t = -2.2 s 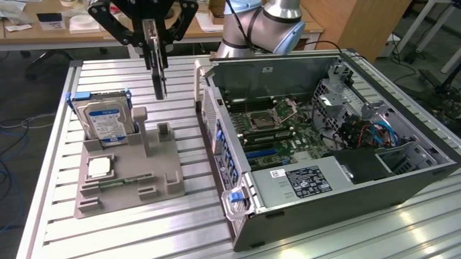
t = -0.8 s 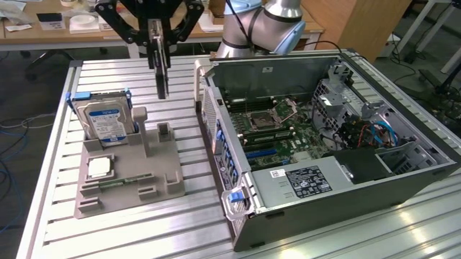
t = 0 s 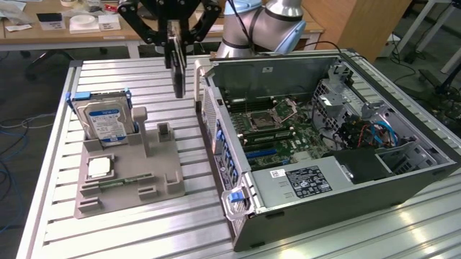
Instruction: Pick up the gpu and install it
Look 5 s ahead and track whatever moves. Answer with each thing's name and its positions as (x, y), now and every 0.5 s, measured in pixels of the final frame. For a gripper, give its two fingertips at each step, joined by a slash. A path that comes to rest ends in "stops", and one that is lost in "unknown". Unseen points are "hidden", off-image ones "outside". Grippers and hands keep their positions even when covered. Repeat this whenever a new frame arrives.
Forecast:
graphics card: (177, 62) (186, 62) (194, 61) (203, 61) (212, 60) (217, 60) (223, 60) (229, 60) (234, 60) (240, 59) (247, 59)
gripper: (183, 66)/(171, 67) (193, 65)/(182, 66) (201, 65)/(190, 66) (208, 65)/(197, 66) (214, 65)/(203, 65) (219, 64)/(208, 65) (224, 64)/(214, 65) (230, 64)/(219, 65) (235, 64)/(225, 65) (241, 64)/(231, 64) (247, 63)/(236, 64)

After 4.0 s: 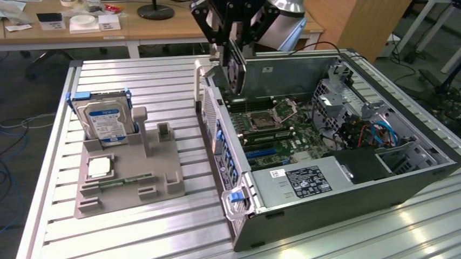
graphics card: (234, 60) (240, 59) (247, 59) (253, 59) (259, 58) (267, 58) (273, 57) (279, 57) (285, 57) (292, 56) (298, 56)
gripper: (235, 64)/(225, 65) (241, 64)/(231, 64) (247, 63)/(236, 64) (253, 63)/(243, 64) (259, 63)/(249, 64) (265, 63)/(256, 63) (271, 62)/(262, 63) (277, 62)/(268, 63) (284, 62)/(274, 62) (290, 62)/(281, 62) (297, 61)/(289, 62)

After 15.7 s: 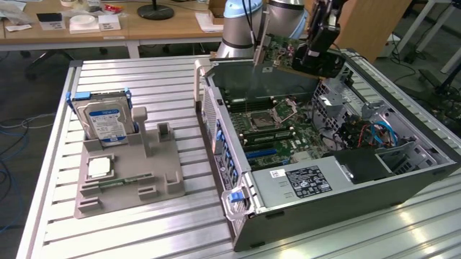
graphics card: (301, 55) (300, 56) (300, 57) (300, 57) (299, 58) (299, 59) (299, 60) (299, 60) (300, 61) (299, 62) (297, 65)

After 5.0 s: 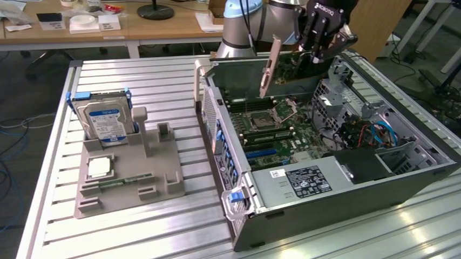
graphics card: (297, 65) (297, 65) (296, 67) (294, 70) (293, 73) (291, 76) (290, 78) (289, 80) (289, 81) (289, 84) (288, 87)
gripper: (302, 67)/(308, 72) (302, 67)/(308, 72) (302, 67)/(308, 72) (299, 73)/(304, 78) (297, 76)/(302, 81) (297, 78)/(301, 83) (296, 81)/(300, 87) (295, 82)/(299, 88) (295, 83)/(299, 89) (295, 86)/(299, 91) (294, 88)/(298, 94)

